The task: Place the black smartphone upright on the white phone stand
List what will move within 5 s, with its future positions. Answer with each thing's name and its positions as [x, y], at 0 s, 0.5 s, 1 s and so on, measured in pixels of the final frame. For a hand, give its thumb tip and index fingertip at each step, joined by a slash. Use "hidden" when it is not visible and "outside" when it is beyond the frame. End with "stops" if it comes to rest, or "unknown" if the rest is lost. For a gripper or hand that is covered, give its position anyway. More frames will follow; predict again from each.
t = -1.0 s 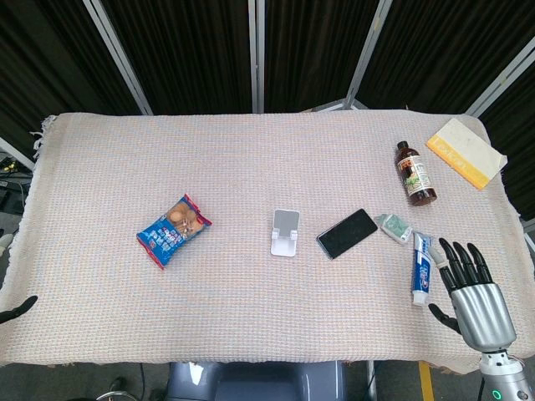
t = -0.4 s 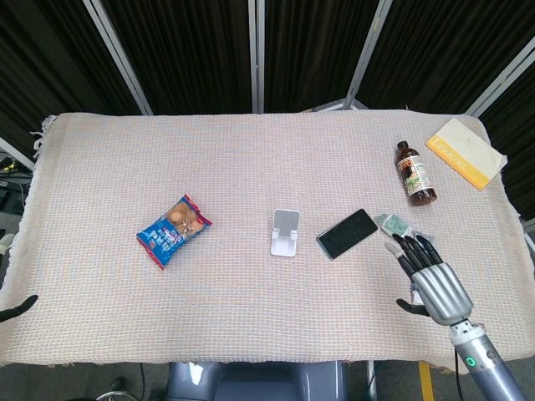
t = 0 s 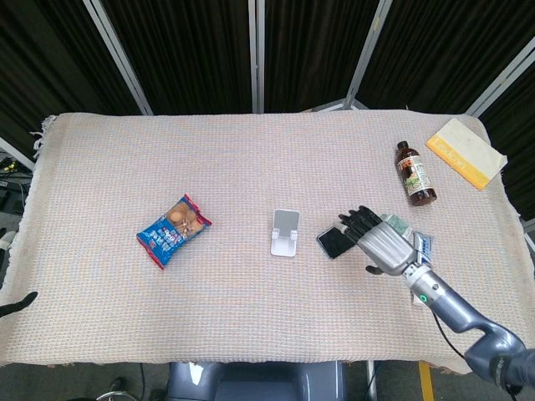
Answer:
black smartphone: [347, 234] [347, 234] [347, 234] [348, 235] [350, 222] [327, 213] [292, 205] [291, 207] [296, 213] [294, 214] [290, 216]
right robot hand: [367, 268]/[335, 224] [354, 255]/[315, 222] [357, 246]/[326, 221] [358, 244]/[329, 225] [360, 233]/[335, 216] [341, 221]/[309, 209] [307, 208]/[275, 203] [307, 206]/[274, 201] [313, 213]/[280, 206] [309, 214]/[277, 208] [306, 216]/[272, 210]

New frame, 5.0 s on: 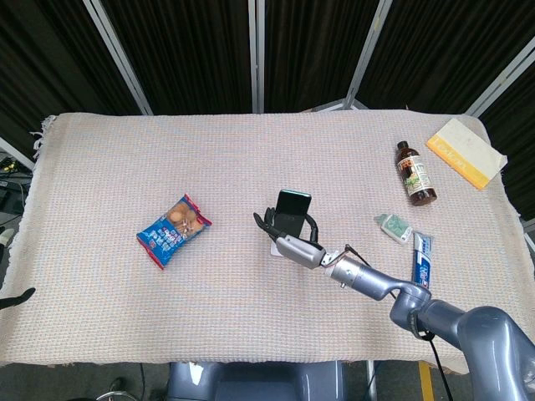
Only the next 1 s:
right robot hand: [306, 216]/[272, 210] [315, 216]/[275, 215] [337, 199]/[315, 212]

